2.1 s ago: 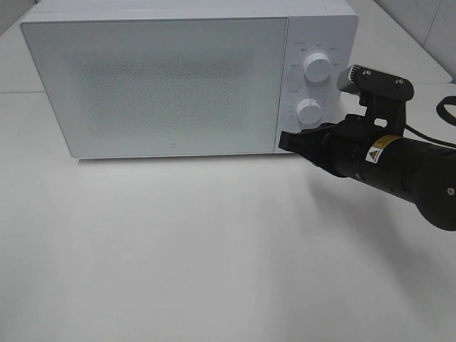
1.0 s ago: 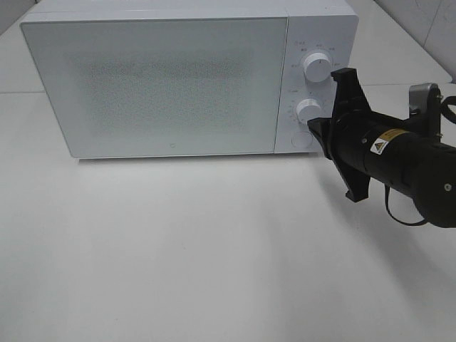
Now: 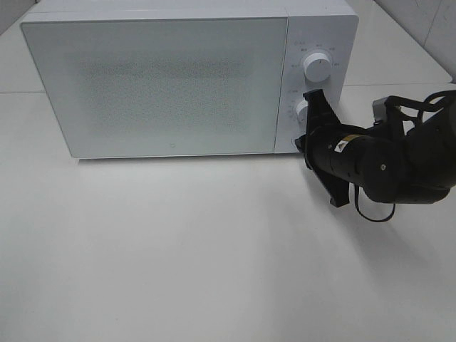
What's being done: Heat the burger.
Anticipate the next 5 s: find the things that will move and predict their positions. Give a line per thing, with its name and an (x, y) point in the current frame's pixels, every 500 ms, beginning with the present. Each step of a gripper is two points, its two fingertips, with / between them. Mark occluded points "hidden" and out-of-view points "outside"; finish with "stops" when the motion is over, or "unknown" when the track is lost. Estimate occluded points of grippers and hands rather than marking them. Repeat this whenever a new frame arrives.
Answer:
white microwave door: (161, 88) (161, 88) (161, 88) (161, 88) (161, 88) (161, 88) (161, 88) (161, 88) (158, 105) (129, 137) (99, 160)
right gripper: (296, 141)/(297, 145) (299, 140)/(300, 144) (302, 139)/(302, 144) (302, 136)/(302, 140) (299, 136)/(300, 140) (295, 139)/(296, 143) (294, 139)/(295, 143) (294, 138)/(295, 143) (294, 137)/(295, 141) (299, 137)/(300, 141) (312, 138)/(313, 143)

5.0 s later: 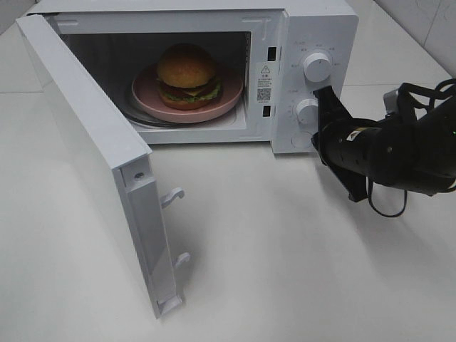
right gripper: (312, 138)/(313, 143) (315, 145)/(316, 150) (296, 137)/(300, 138) (285, 157)/(289, 156) (321, 181)/(325, 180) (335, 212)/(341, 213) (294, 165)/(303, 167) (269, 175)/(277, 178) (244, 178)/(252, 185) (231, 157)/(234, 171) (217, 136)/(216, 157)

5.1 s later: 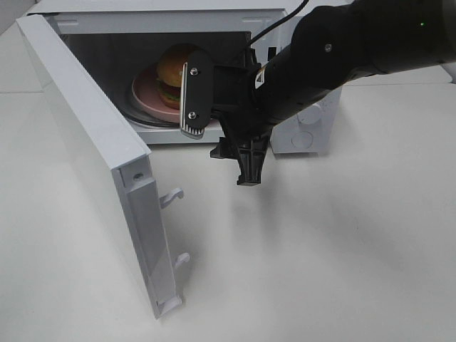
burger: (188, 77) (188, 77) (188, 77) (188, 77) (188, 77) (188, 77) (188, 77) (188, 77) (189, 78) (192, 81) (196, 84)
right gripper: (214, 132)/(212, 155) (201, 117)/(201, 147) (200, 107)/(199, 137) (198, 104)/(197, 133) (196, 106)/(196, 134) (189, 92)/(189, 121) (189, 103)/(188, 132) (188, 113)/(188, 141) (192, 116)/(192, 144) (193, 118)/(193, 140) (193, 120)/(193, 136)

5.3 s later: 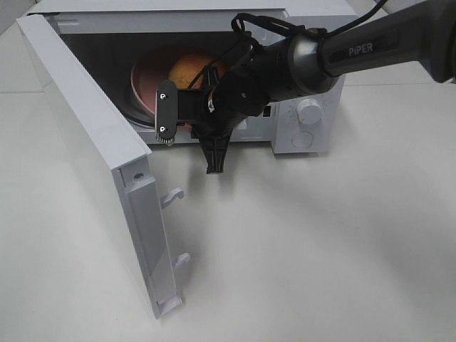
pink plate: (186, 88) (185, 92) (184, 105) (182, 124) (179, 110) (182, 105) (221, 129) (270, 154) (329, 187) (372, 190) (388, 190)
burger: (198, 85) (208, 87) (211, 95) (209, 108) (210, 92) (218, 83) (256, 107) (304, 132) (367, 169) (410, 177) (422, 182)
right gripper: (194, 121)/(194, 134) (201, 125)/(201, 134) (208, 136)/(209, 145) (216, 152)/(217, 161) (219, 139)/(221, 148) (229, 133)/(231, 143) (280, 157)/(282, 167) (342, 183)/(345, 194) (408, 221)/(411, 234) (423, 236)/(423, 248) (414, 234)/(414, 245)

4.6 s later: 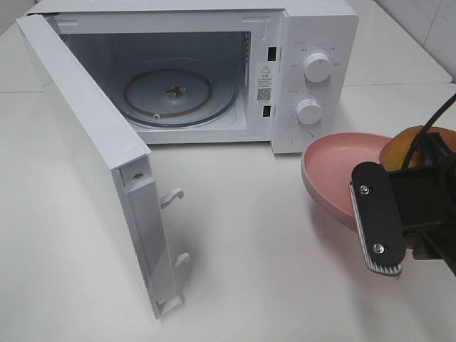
pink plate: (380, 189) (390, 190) (427, 196) stops
burger: (418, 177) (423, 184) (444, 196) (442, 198) stops
right gripper: (423, 237)/(423, 249) (412, 233)/(412, 244) (423, 227)/(423, 237) (402, 212)/(402, 225) (374, 209)/(398, 199) (349, 172)/(400, 159) (381, 147)/(442, 140) outside outside outside outside

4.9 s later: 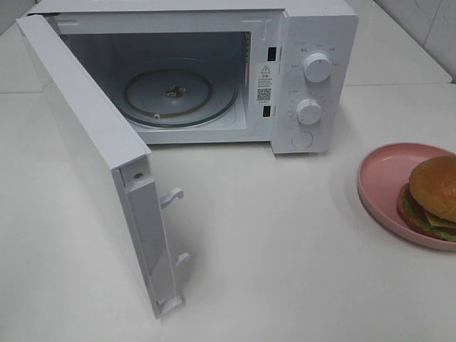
white microwave door: (99, 160) (99, 160) (99, 160) (99, 160) (139, 128) (159, 97) (161, 88) stops
left gripper: outside outside outside (33, 102)/(36, 106) (79, 97)/(82, 100) (144, 85)/(147, 88) (207, 83)/(210, 85) (233, 86)/(237, 89) (207, 98)/(212, 101) (139, 101)/(144, 101) outside

